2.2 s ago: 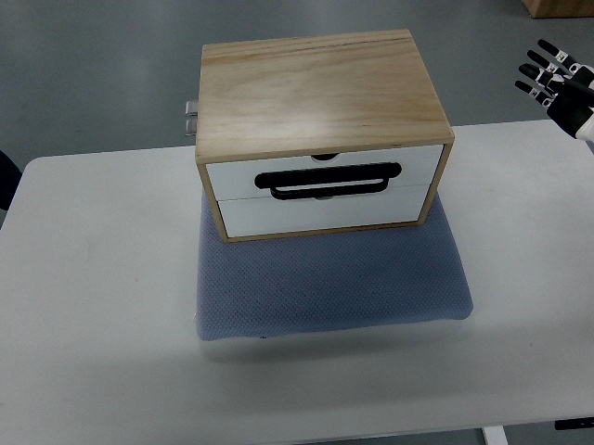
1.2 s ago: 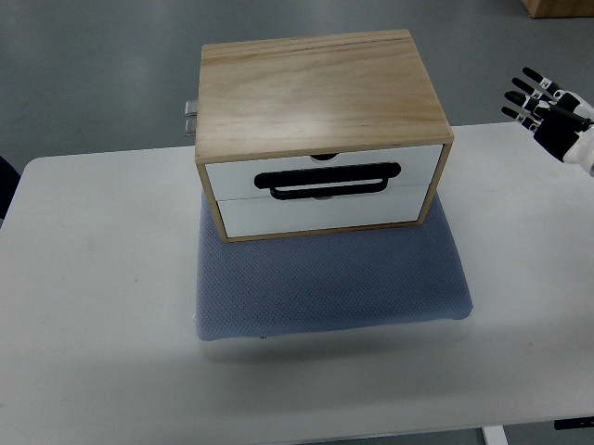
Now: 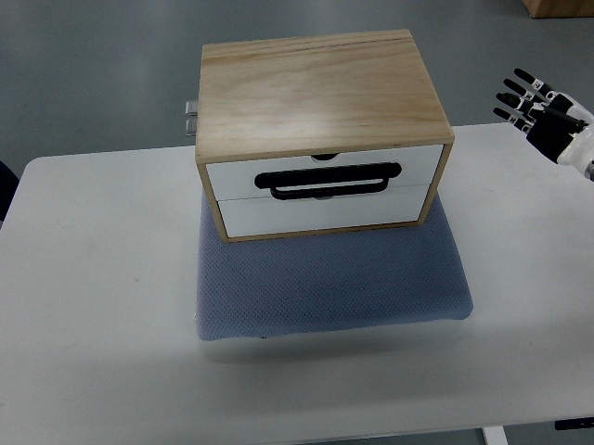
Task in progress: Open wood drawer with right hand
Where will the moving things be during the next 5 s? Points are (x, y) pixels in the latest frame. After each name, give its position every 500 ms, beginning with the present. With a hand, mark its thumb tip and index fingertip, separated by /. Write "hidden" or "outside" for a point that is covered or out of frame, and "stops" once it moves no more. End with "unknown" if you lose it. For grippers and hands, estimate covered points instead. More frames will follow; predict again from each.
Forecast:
black and white robot hand: (497, 95)/(515, 70) (505, 64)/(517, 40) (492, 20)/(489, 0) (435, 46)/(411, 4) (377, 119)/(326, 36) (340, 184)/(279, 104) (337, 224)/(273, 157) (342, 241)/(279, 182) (342, 244)/(282, 185) (343, 247)/(285, 188) (345, 252)/(288, 194)

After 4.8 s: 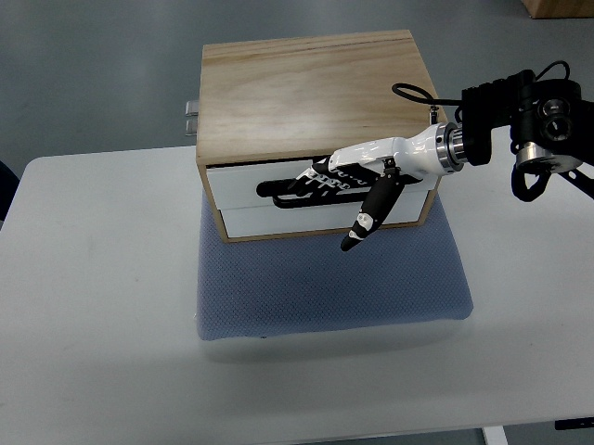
white-front wooden drawer with black handle: (326, 180) (327, 186) (329, 192) (330, 197) (334, 204) stops
black and white robot hand: (343, 248)/(287, 190) (349, 260)/(291, 201) (354, 271)/(294, 212) (359, 282)/(298, 222) (370, 296)/(306, 236) (378, 304)/(311, 243) (383, 298)/(313, 235) (383, 258)/(311, 190) (387, 162)/(336, 105) (411, 29)/(415, 10) (459, 51)/(481, 25)

